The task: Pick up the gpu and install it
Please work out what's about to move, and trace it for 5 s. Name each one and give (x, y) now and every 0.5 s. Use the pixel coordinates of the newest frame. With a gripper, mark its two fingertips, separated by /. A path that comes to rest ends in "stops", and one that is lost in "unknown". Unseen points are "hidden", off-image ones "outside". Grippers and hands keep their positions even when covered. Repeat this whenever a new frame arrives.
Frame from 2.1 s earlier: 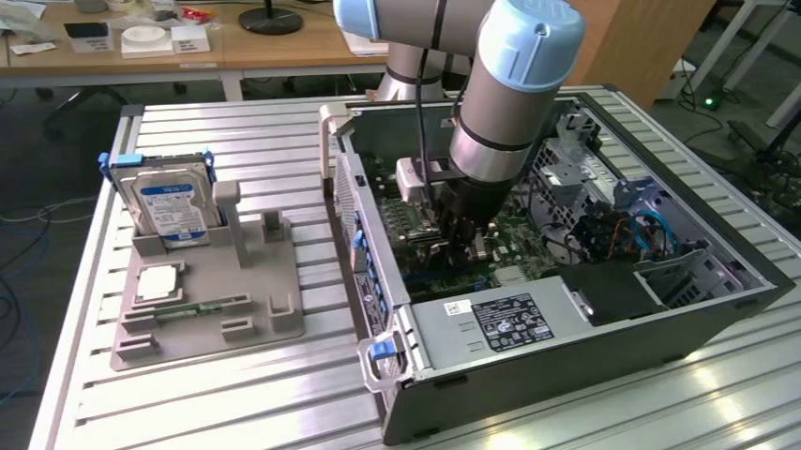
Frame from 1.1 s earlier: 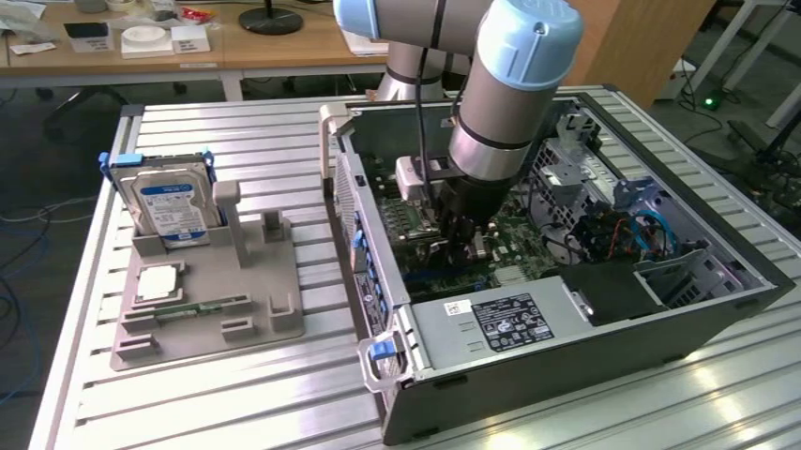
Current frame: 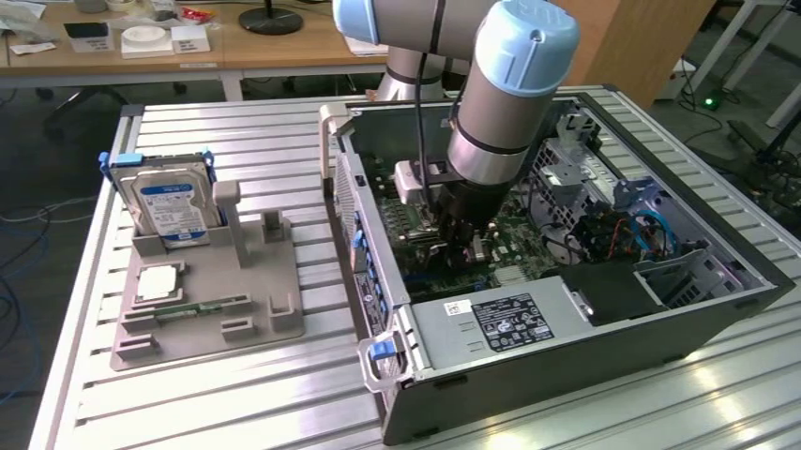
gripper: (443, 258)/(447, 269) (443, 258)/(447, 269) (443, 258)/(447, 269) (442, 255)/(448, 271) (443, 251)/(449, 267) (446, 243)/(452, 259) (448, 235)/(455, 251) (450, 230)/(457, 246) (451, 232)/(456, 244) stops

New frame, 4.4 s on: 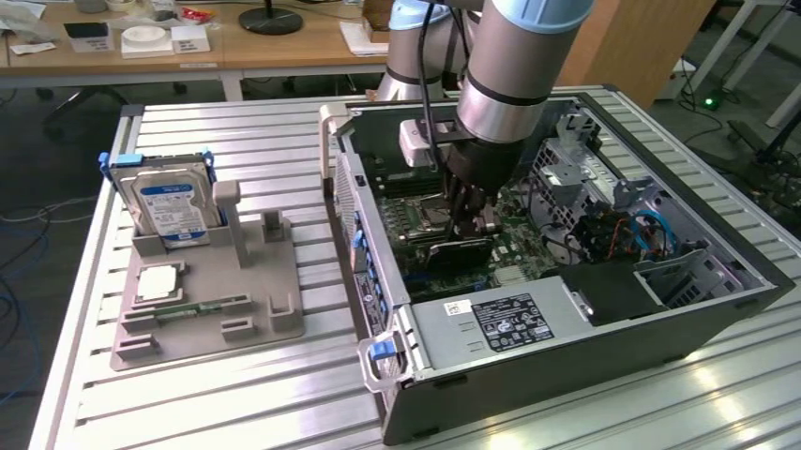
gripper: (453, 238)/(453, 239) (453, 238)/(453, 238) (453, 238)/(453, 238) (453, 238)/(453, 238) (450, 238)/(450, 239) (444, 239)/(444, 240) (443, 238)/(443, 239) (439, 238)/(439, 239) (429, 239)/(430, 240) (419, 240)/(419, 240) (413, 239)/(413, 239)

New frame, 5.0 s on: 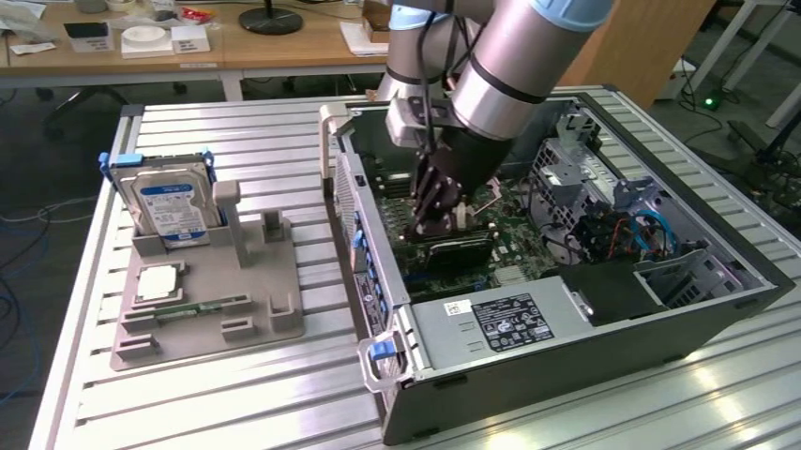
gripper: (413, 239)/(413, 239) (406, 238)/(406, 239) (397, 237)/(397, 237) (402, 236)/(403, 236) (398, 233)/(398, 233) (390, 229)/(390, 230) (388, 230)/(388, 231) (387, 233)/(387, 233) (389, 234)/(389, 235) (399, 235)/(399, 236) (408, 237)/(408, 237)

